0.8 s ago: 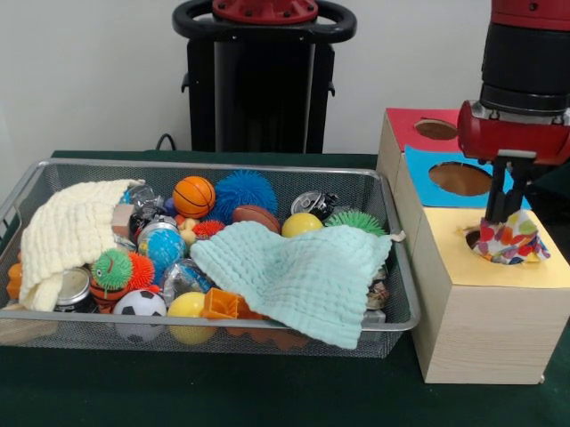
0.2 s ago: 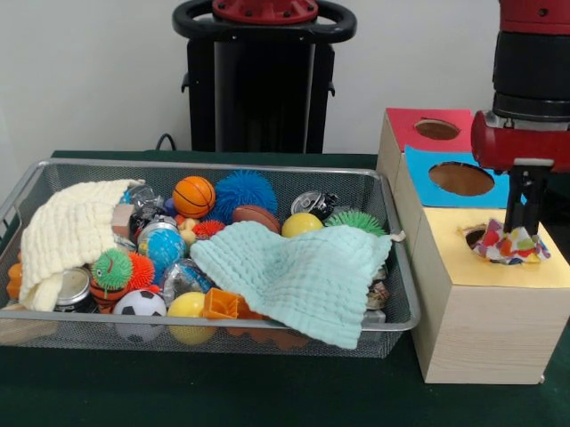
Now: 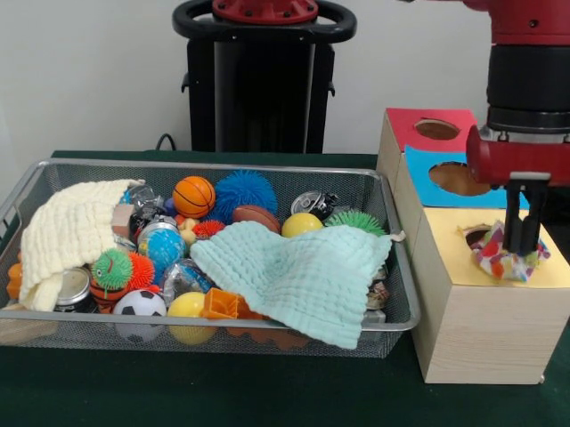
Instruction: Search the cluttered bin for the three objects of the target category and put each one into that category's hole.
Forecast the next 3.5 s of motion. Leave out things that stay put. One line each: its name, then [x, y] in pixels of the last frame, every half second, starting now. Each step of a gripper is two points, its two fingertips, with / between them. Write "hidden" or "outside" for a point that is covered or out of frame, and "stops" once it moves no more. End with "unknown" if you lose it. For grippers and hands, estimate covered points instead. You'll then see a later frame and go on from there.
multicolored polka-dot cloth: [510, 252] [507, 258] [503, 255] [501, 252] stops
gripper: [512, 248]/[512, 248] [494, 272]/[494, 272] [493, 269]/[493, 269] [489, 262]/[489, 262] [489, 262]/[489, 262] [488, 262]/[488, 262] [488, 262]/[488, 262] [486, 258]/[486, 258]

